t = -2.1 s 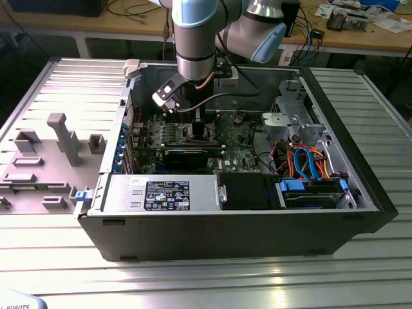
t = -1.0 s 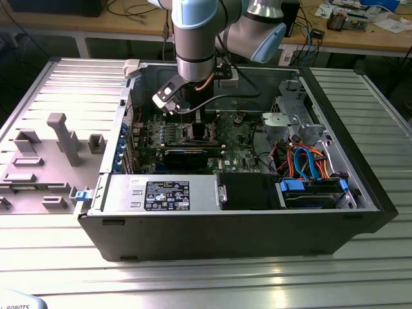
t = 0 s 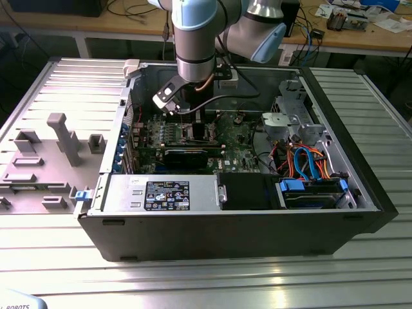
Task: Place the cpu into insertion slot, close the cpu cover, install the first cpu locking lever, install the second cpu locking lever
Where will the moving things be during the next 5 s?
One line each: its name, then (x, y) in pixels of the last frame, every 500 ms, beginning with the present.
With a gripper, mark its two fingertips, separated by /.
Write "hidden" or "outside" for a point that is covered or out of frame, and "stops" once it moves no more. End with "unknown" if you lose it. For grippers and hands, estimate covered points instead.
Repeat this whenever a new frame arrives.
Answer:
gripper: (199, 141)/(198, 127) (199, 141)/(198, 127) (199, 141)/(198, 127) (200, 141)/(199, 128) (200, 141)/(199, 128) (200, 141)/(199, 128) (200, 141)/(199, 127) (200, 139)/(199, 125) (200, 136)/(199, 123) (200, 132)/(200, 128) (200, 130)/(200, 130)

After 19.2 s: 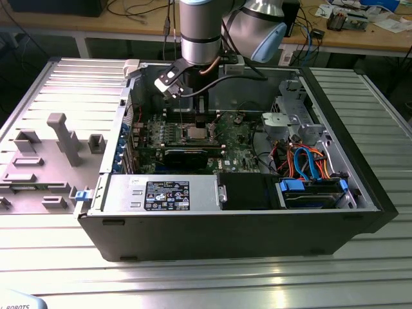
gripper: (201, 127)/(201, 127) (201, 127)/(201, 127) (201, 127)/(201, 127) (201, 127)/(201, 127) (201, 127)/(201, 127) (201, 127)/(201, 127) (201, 127)/(201, 127) (201, 126)/(201, 126) (201, 124)/(201, 123) (202, 118)/(202, 118) (202, 116)/(202, 116)

